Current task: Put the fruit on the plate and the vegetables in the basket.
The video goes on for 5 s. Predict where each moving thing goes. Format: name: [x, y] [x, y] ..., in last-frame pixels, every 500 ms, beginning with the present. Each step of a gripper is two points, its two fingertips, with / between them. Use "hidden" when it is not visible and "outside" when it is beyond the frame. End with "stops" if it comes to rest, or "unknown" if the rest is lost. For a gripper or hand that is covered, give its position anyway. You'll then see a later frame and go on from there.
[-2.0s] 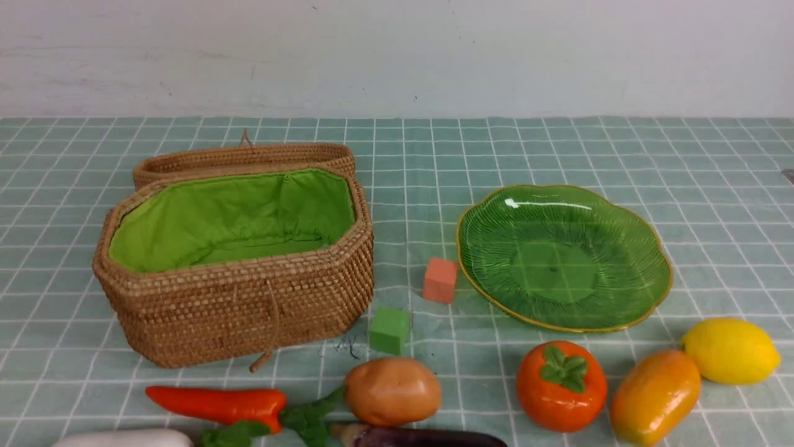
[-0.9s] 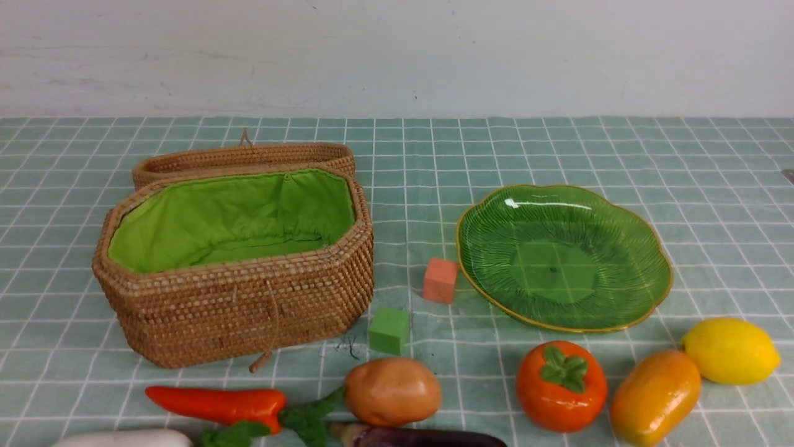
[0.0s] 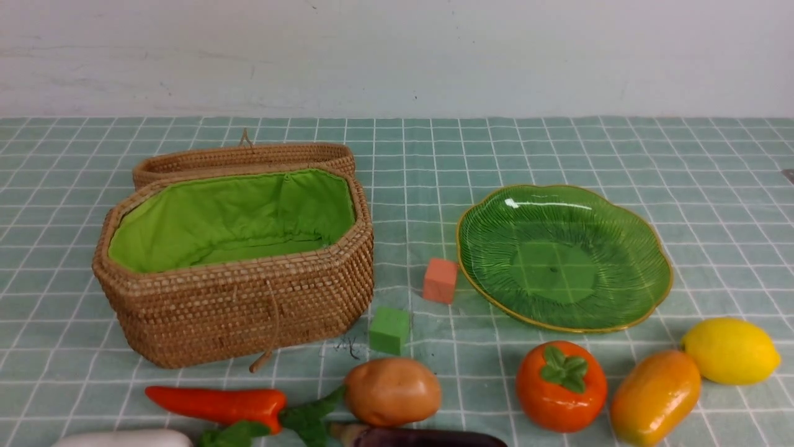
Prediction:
white radish with green leaves: [149, 443] [149, 443] [149, 443] [149, 443] [139, 443] [114, 441] [141, 183] [203, 161] [236, 216] [250, 255] [243, 260]
robot's left gripper: outside outside outside outside/[101, 418] outside/[137, 444] outside [91, 158]/[153, 117] [190, 188]/[220, 138] [186, 189]/[233, 136] [114, 163]/[175, 123] [140, 407]/[196, 358]

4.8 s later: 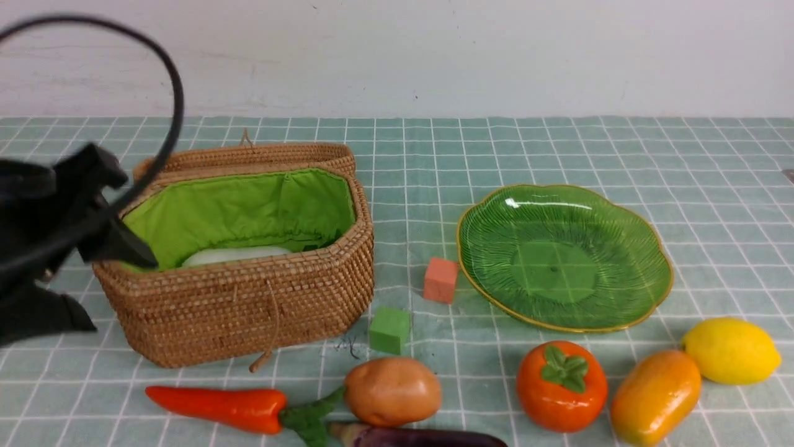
orange carrot with green leaves: [248, 410] [248, 410] [249, 409] [248, 408] [238, 353] [243, 262] [269, 243] [289, 227] stops
robot's left gripper: [88, 324]/[151, 273] [183, 424]/[231, 377] [201, 411]/[241, 368] [211, 398]/[231, 381] [192, 355]/[212, 336] [171, 142]/[184, 117] [202, 181]/[227, 126] [202, 188]/[242, 145] [14, 227]/[14, 227] [17, 330]/[17, 330] [12, 323]/[12, 323]

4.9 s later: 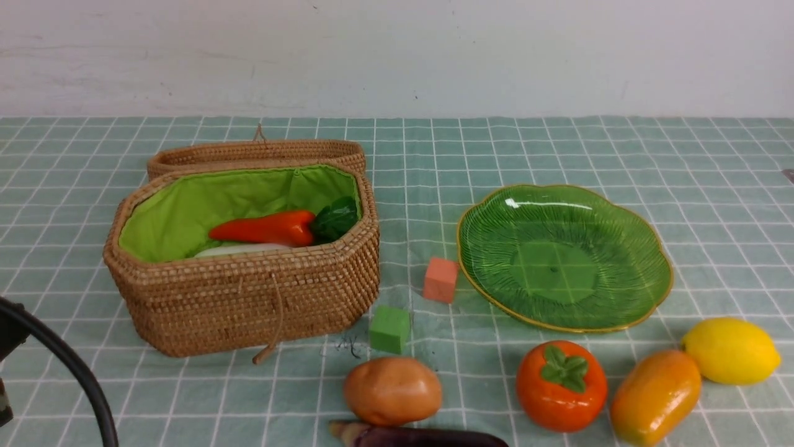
orange mango: [655, 397] [655, 397] [655, 397] [655, 397] [655, 397] [637, 347] [616, 290] [597, 237] [598, 248] [599, 259] [590, 256]
robot's left gripper: [14, 323]/[14, 323] outside outside outside outside outside outside outside stops
robot's right gripper: outside outside outside [758, 308]/outside [644, 358]/[707, 392] [632, 373]/[690, 398] [643, 180]/[698, 194] [581, 212]/[625, 229] [602, 201]/[665, 218] [753, 299]/outside [731, 359]/[770, 323]

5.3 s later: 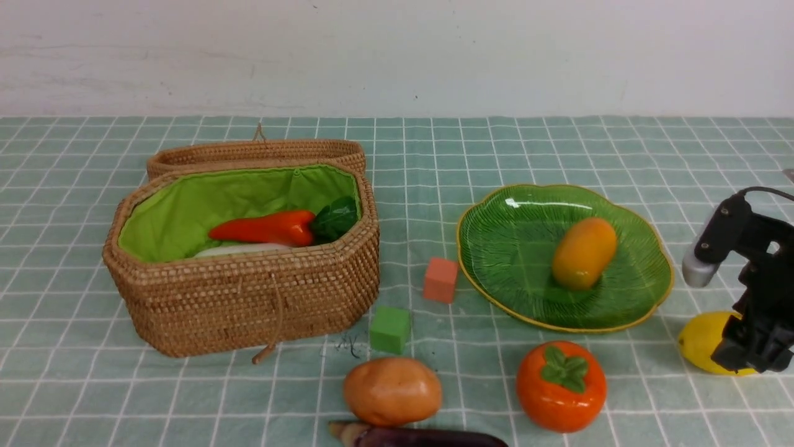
orange mango: [584, 253] [583, 252] [583, 252] [583, 252] [583, 252] [583, 252] [567, 237] [553, 222] [549, 219] stops
yellow lemon: [726, 344] [733, 360] [732, 358] [732, 355] [723, 276] [668, 226] [611, 256] [584, 259] stops
orange persimmon with green calyx: [562, 386] [562, 386] [562, 386] [562, 386] [562, 386] [562, 386] [562, 386] [562, 386] [562, 386] [555, 385] [541, 384]
robot's right gripper: [723, 361]/[743, 316] [722, 308]/[737, 282] [728, 331]/[760, 282] [719, 397]/[737, 349] [710, 352]/[733, 316] [619, 229]/[655, 212] [597, 255]/[640, 243] [619, 203]/[658, 199] [575, 341]/[621, 352] [579, 374]/[627, 398] [553, 377]/[584, 396]

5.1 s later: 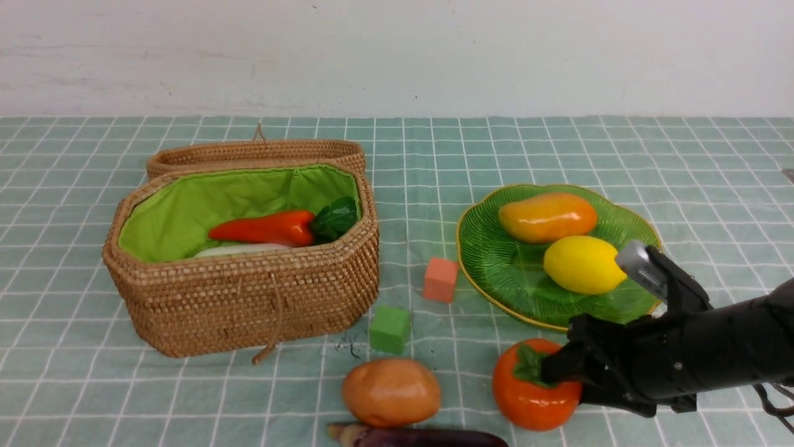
yellow lemon: [586, 264] [586, 263] [586, 263] [586, 263] [586, 263] [588, 261] [596, 250] [605, 240] stops
orange persimmon with green calyx: [537, 384] [526, 390] [519, 389] [514, 388] [501, 367] [535, 288] [582, 266] [586, 281] [592, 285] stops
robot's right gripper: [544, 378]/[574, 396] [568, 351]/[568, 351] [559, 365]/[574, 371] [505, 375]/[555, 391] [492, 381]/[523, 392] [557, 251]/[579, 270] [587, 262]/[609, 284] [609, 240]/[645, 267] [698, 301]/[725, 299] outside outside

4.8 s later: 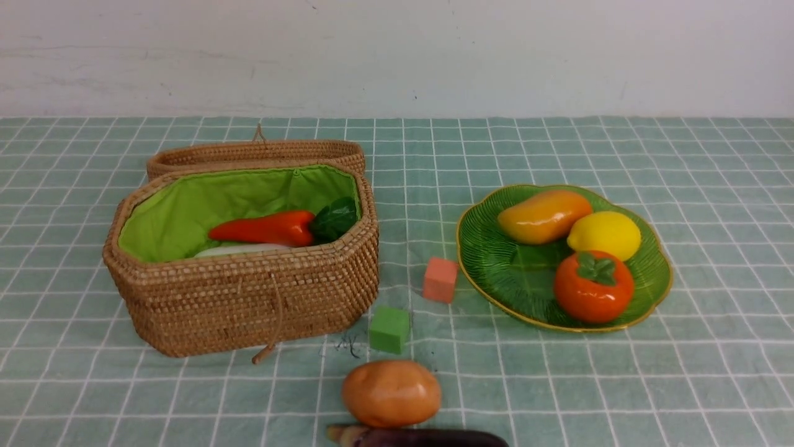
robot's left gripper: outside outside outside outside outside outside outside outside [243, 387]/[291, 394] [367, 333]/[405, 399] [404, 340]/[431, 410]

